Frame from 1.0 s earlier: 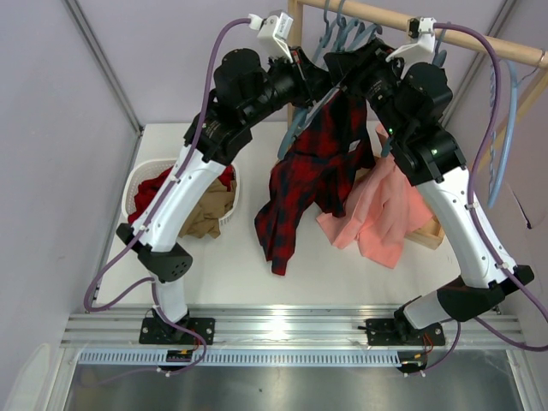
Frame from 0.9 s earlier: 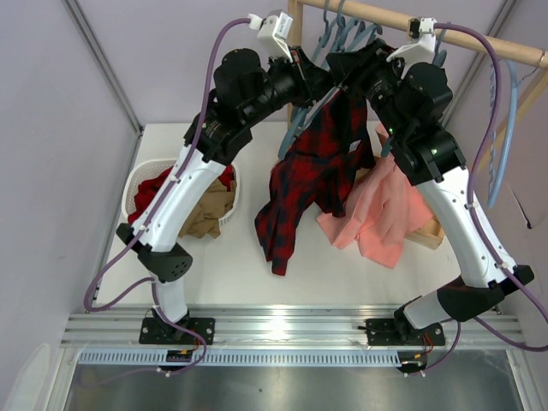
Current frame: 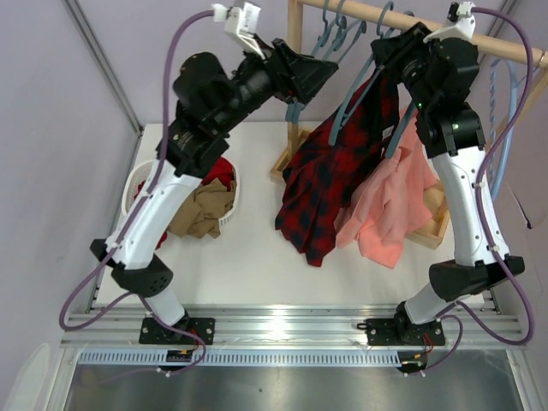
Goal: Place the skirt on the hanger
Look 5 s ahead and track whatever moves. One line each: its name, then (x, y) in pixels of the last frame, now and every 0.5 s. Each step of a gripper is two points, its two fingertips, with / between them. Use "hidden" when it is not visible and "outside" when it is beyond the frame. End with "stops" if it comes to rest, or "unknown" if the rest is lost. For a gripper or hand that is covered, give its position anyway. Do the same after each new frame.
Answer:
blue-grey plastic hanger: (366, 81) (372, 72) (374, 75) (379, 79) (375, 80) (366, 80) (366, 80) (366, 80) (380, 80) (386, 81) (384, 81)
robot's left gripper: (316, 59)/(337, 64) (281, 65)/(303, 72) (281, 81)/(304, 88) (276, 83)/(299, 90) (274, 88)/(298, 95) (269, 112)/(294, 123) (250, 133)/(279, 144) (216, 150)/(248, 158) (214, 155)/(246, 162) (216, 154)/(248, 162) (205, 151)/(234, 152)
robot's right gripper: (376, 42)/(381, 45) (381, 30)/(385, 32) (382, 39)/(386, 41) (392, 45)/(395, 47) (377, 41)/(404, 53) (371, 75)/(404, 83) (344, 115)/(379, 121) (361, 75)/(390, 84) (377, 75)/(379, 76) (381, 74)/(403, 83) (358, 94)/(401, 100)

